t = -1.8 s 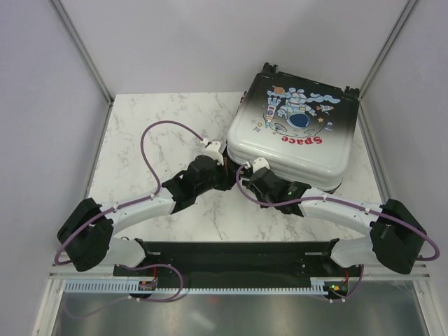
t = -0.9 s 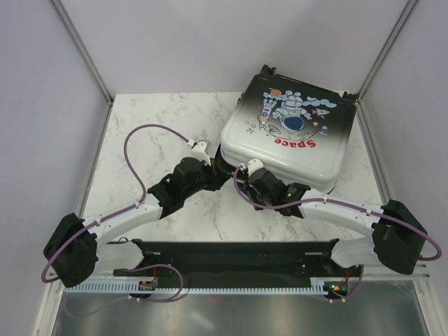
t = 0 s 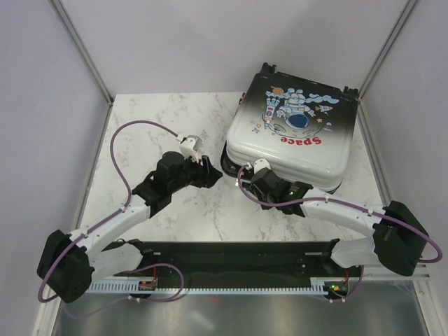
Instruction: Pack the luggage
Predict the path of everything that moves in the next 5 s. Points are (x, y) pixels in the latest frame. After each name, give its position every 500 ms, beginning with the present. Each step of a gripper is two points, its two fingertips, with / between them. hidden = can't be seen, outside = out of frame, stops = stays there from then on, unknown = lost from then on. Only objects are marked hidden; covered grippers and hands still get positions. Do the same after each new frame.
robot's left gripper: (210, 170)/(221, 173) (220, 179)/(234, 185) (226, 177)/(241, 181) (231, 177)/(242, 180) (239, 179)/(239, 179) (232, 174)/(232, 174) (223, 171)/(223, 171) (218, 168)/(218, 168) (202, 148)/(202, 148) (220, 165)/(227, 167) (222, 169)/(235, 179)
robot's right gripper: (262, 200)/(266, 198) (262, 200)/(266, 198) (262, 200)/(266, 198) (262, 199)/(266, 197) (263, 199)/(266, 197) (258, 197)/(262, 196) (251, 196)/(254, 195) (247, 196)/(251, 194) (253, 195)/(256, 193) (257, 193)/(260, 192) (257, 194)/(261, 192)

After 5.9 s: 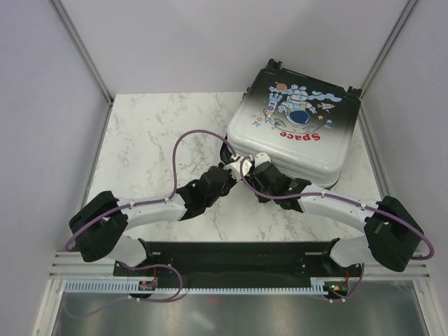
robot's left gripper: (231, 169)/(232, 170) (235, 173)/(235, 173) (231, 165)/(231, 165) (232, 174)/(242, 179) (232, 169)/(243, 173) (239, 173)/(239, 173) (236, 170)/(236, 170) (231, 165)/(231, 165) (225, 160)/(225, 160) (188, 140)/(188, 140) (207, 136)/(213, 135)
robot's right gripper: (259, 193)/(263, 192) (259, 193)/(263, 192) (259, 193)/(263, 192) (259, 193)/(263, 192) (260, 193)/(264, 192) (260, 193)/(264, 192) (260, 193)/(264, 192) (260, 193)/(263, 191) (258, 191)/(261, 190) (260, 191)/(264, 190) (271, 193)/(275, 191)

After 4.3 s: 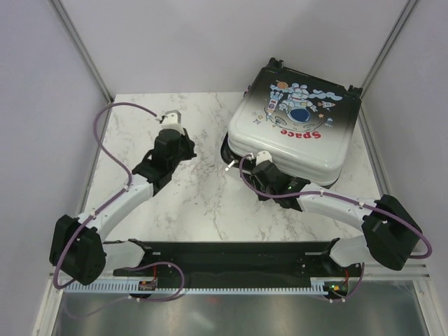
black and white space-print suitcase: (293, 125) (297, 125) (304, 125) (309, 125) (310, 125) (310, 125) (313, 126) (322, 130) (323, 131) (326, 133) (327, 136)
robot's left gripper: (195, 144)/(195, 144) (197, 145)/(199, 145) (221, 138)/(227, 138) (236, 154)/(243, 154) (243, 158)/(250, 158) (247, 159)/(248, 159) (249, 160)/(249, 160) (264, 174)/(264, 174) (271, 180)/(271, 180) (270, 186)/(276, 187) (250, 165)/(257, 165)
robot's right gripper: (260, 192)/(263, 190) (267, 192)/(271, 191) (281, 194)/(285, 193) (277, 193)/(295, 192) (276, 194)/(297, 194) (286, 201)/(309, 205) (270, 181)/(290, 187) (273, 187)/(291, 192) (281, 196)/(292, 199) (290, 199)/(290, 199) (300, 207)/(300, 207)

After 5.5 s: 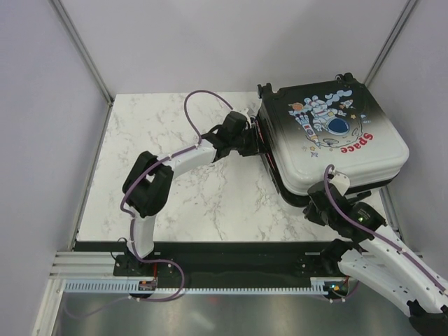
black and white space-print suitcase: (329, 139) (329, 139) (329, 139) (329, 141) (328, 144) (328, 148) (324, 147) (320, 146) (316, 146) stops
robot's left gripper: (262, 152)/(268, 151) (264, 153)/(269, 152) (267, 152)/(267, 152) (268, 152)/(268, 152) (264, 148)/(264, 148) (261, 154)/(261, 154) (258, 165)/(258, 165) (254, 171)/(254, 171) (224, 152)/(233, 150) (239, 90)/(254, 83) (250, 104)/(265, 98)
robot's right gripper: (307, 212)/(307, 212) (307, 211)/(307, 211) (305, 212)/(305, 212) (300, 212)/(300, 212) (281, 212)/(281, 212) (286, 212)/(286, 212) (291, 220)/(291, 220) (292, 222)/(292, 222) (283, 214)/(283, 214) (281, 211)/(281, 211) (279, 209)/(279, 209)

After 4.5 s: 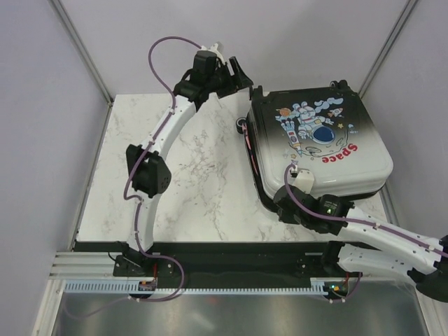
robot's left gripper: (237, 90)/(252, 83) (248, 103)/(263, 97) (242, 108)/(255, 103) (232, 119)/(243, 112) (230, 130)/(242, 124) (237, 128)/(247, 124) (239, 128)/(247, 124) (238, 128)/(246, 125) (238, 129)/(245, 126) (238, 128)/(246, 126) (243, 127)/(249, 127)
robot's right gripper: (281, 212)/(281, 212) (279, 209)/(279, 209) (282, 210)/(282, 210) (284, 210)/(284, 210) (285, 210)/(285, 210) (285, 210)/(285, 210) (285, 210)/(285, 210) (285, 210)/(285, 210) (285, 210)/(285, 210) (287, 210)/(287, 210) (290, 210)/(290, 210)

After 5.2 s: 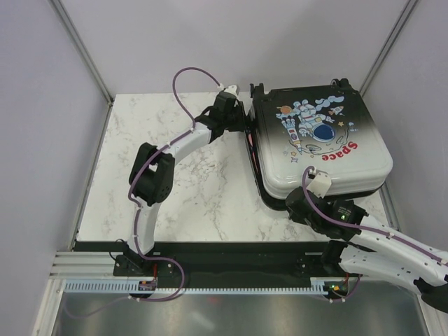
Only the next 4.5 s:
robot's left gripper: (245, 127)/(250, 126) (253, 126)/(253, 126) (249, 141)/(249, 141) (255, 166)/(255, 166) (241, 156)/(246, 155) (245, 149)/(251, 147) (247, 147)/(253, 145) (251, 143)/(257, 141) (254, 142)/(254, 142) (245, 145)/(245, 145)

